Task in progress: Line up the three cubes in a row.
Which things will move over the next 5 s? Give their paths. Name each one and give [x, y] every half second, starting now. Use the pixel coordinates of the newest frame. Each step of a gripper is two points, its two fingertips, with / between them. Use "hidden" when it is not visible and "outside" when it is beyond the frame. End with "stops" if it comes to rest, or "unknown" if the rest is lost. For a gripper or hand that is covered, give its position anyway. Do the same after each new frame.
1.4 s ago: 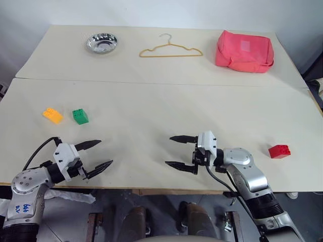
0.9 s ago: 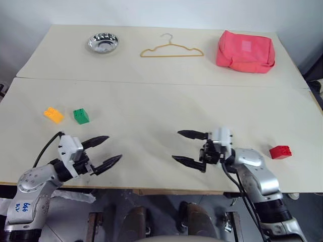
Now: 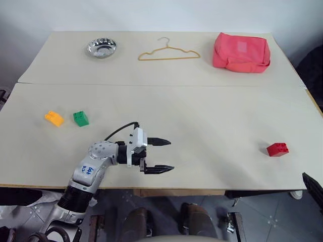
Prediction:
red toy block: [277, 150] [281, 153] [283, 153] [252, 126] [204, 116] [179, 122] [179, 124] [181, 124] stops
green toy block: [81, 119] [84, 117] [85, 116] [80, 118] [77, 119] [76, 119] [78, 118] [83, 116] [86, 111] [89, 106] [103, 95]
left gripper: [171, 143]/[175, 167] [170, 144]/[174, 168] [166, 143]/[171, 166] [152, 135]/[160, 158] [136, 137]/[145, 158] [126, 142]/[137, 162] [81, 135]/[101, 146] [51, 153]/[77, 152] [66, 133]/[85, 132] [81, 113]/[94, 113] [101, 92]/[111, 96]
right gripper: [322, 169]/[303, 173] [308, 151]/[286, 155] [285, 147]/[274, 150] [248, 119]/[241, 127] [198, 111]/[196, 120] [171, 117]/[173, 128] [193, 104]/[192, 128] [204, 128]/[200, 151] [199, 128]/[195, 151] [195, 128]/[190, 152] [203, 126]/[196, 150]

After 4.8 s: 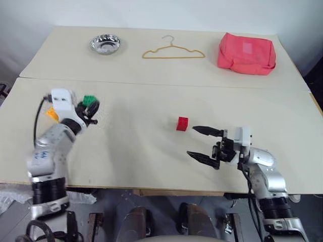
green toy block: [90, 102] [129, 106] [152, 118] [149, 121] [148, 123] [147, 122] stops
yellow toy block: [56, 114] [55, 114] [57, 114] [55, 115] [55, 114] [53, 115] [53, 115] [48, 118] [78, 113] [117, 120] [115, 121]
left gripper: [89, 100]/[99, 101] [129, 102]/[135, 110] [143, 114]/[148, 124] [87, 120]/[103, 128] [17, 154]/[44, 152] [25, 128]/[50, 128] [33, 104]/[55, 109] [42, 111]/[57, 116] [77, 107]/[86, 116] [118, 114]/[122, 125] [116, 115]/[119, 127]
right gripper: [192, 128]/[187, 152] [211, 126]/[202, 150] [215, 127]/[205, 150] [197, 121]/[191, 146] [175, 122]/[174, 150] [175, 124]/[174, 152] [177, 126]/[175, 153] [179, 127]/[176, 154] [190, 123]/[185, 149] [208, 126]/[203, 150] [209, 129]/[203, 154]

